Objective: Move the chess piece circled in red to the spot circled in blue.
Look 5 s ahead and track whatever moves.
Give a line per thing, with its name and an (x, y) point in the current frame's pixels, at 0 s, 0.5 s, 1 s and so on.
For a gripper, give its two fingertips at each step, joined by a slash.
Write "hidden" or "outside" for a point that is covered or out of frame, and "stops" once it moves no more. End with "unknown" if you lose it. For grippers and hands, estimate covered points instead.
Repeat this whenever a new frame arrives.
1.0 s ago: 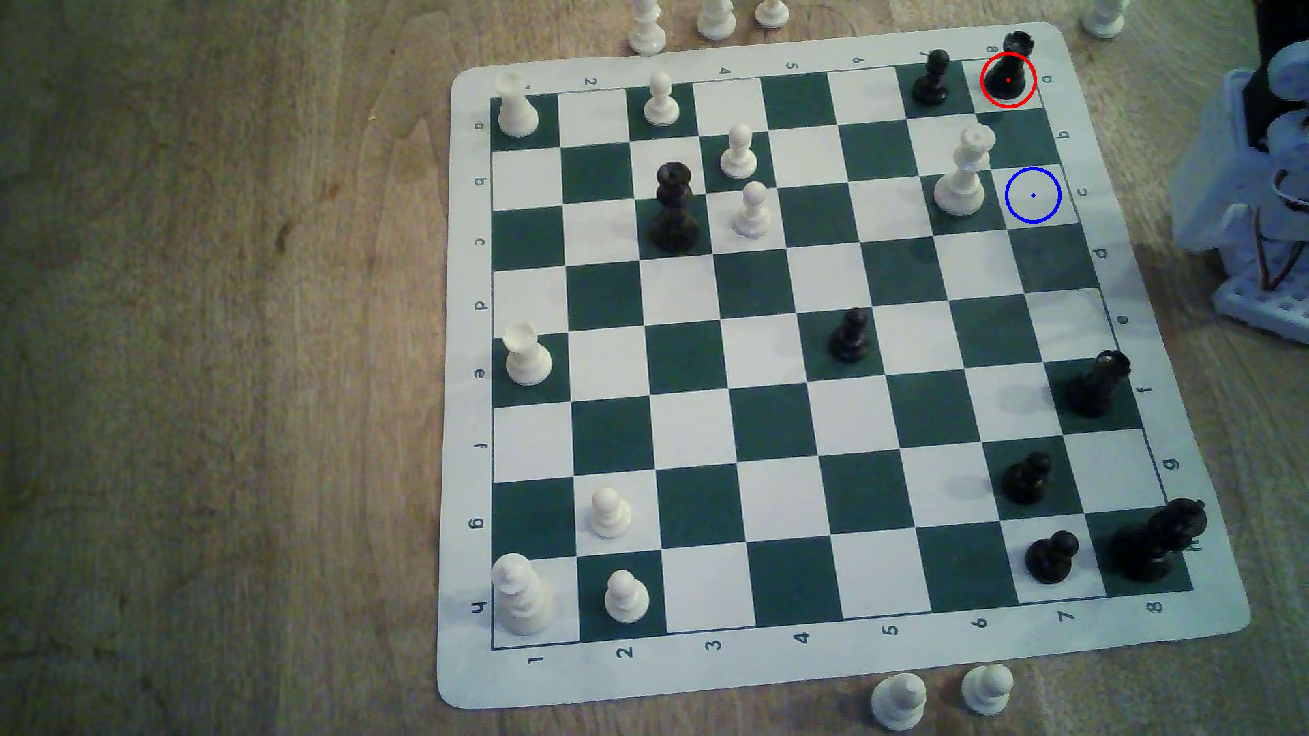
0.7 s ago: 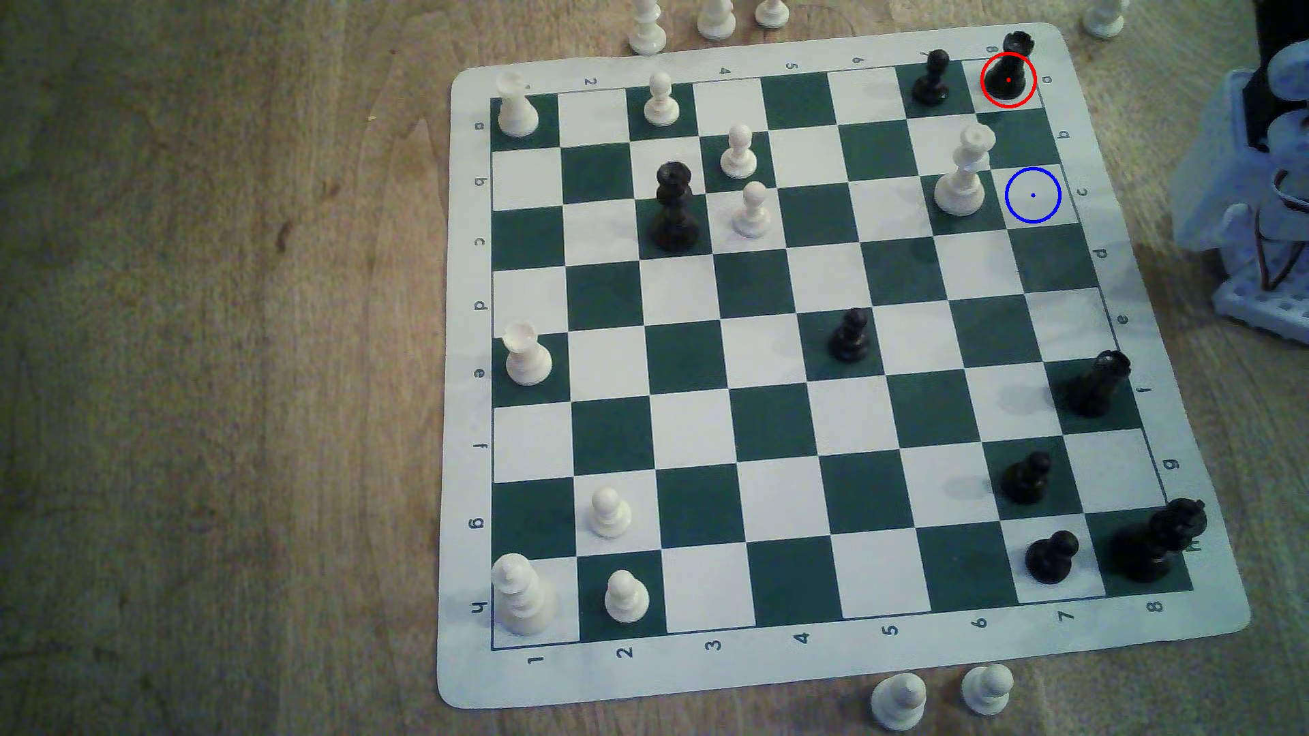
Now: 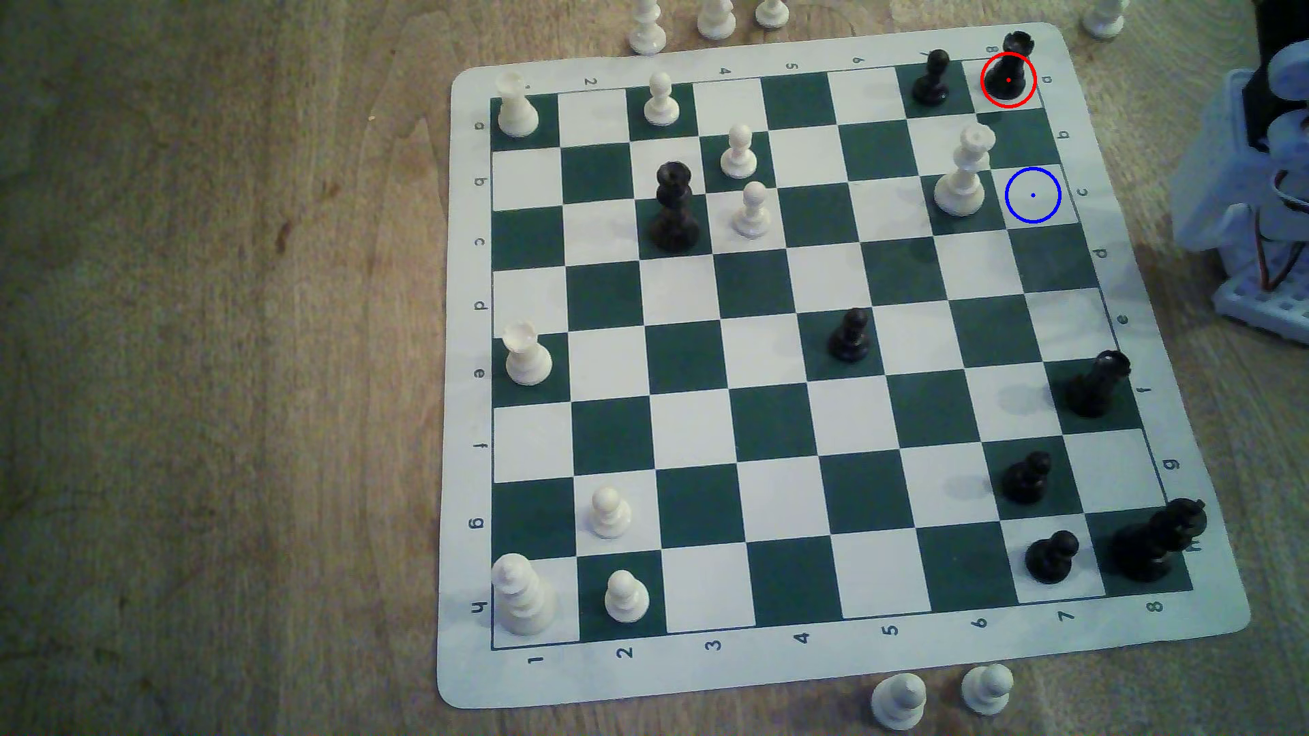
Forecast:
black chess rook: (1010, 65) (1010, 65) (1010, 65) (1010, 65) (1010, 65) (1010, 65) (1010, 65) (1010, 65) (1010, 65) (1010, 65) (1039, 69)
gripper: outside outside outside (1021, 10)/outside (1036, 36)/(1050, 6) (1059, 56)/(1069, 34) (1029, 56)/(1042, 31) (1011, 73)/(1025, 46) (1001, 74)/(1011, 54) (997, 76)/(1002, 68) (1026, 84)/(1030, 75)

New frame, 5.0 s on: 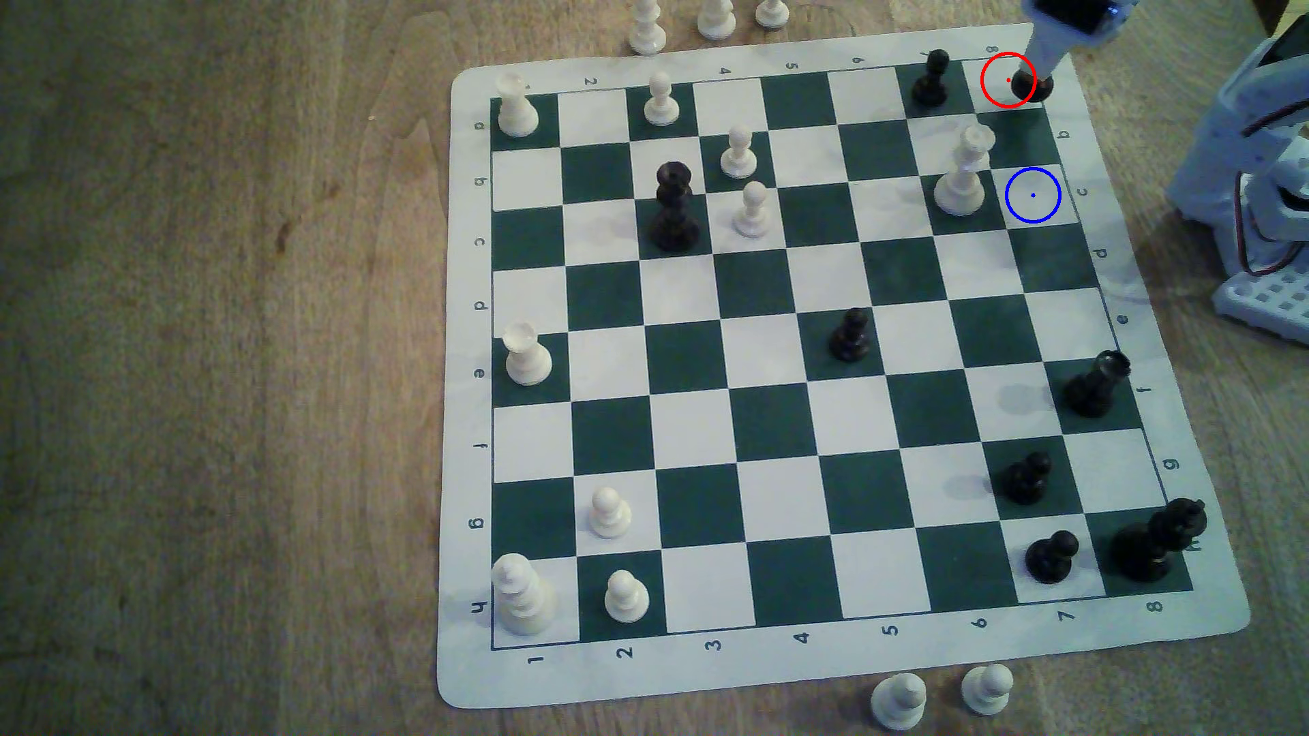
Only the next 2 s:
black chess rook: (1039, 69) (1072, 104) (1079, 166) (1062, 179) (1049, 180)
gripper: (1026, 84)/(1030, 75) (1061, 123)/(1064, 113) (1076, 190)/(1076, 180) (1045, 205)/(1046, 194) (1040, 194)/(1041, 184)

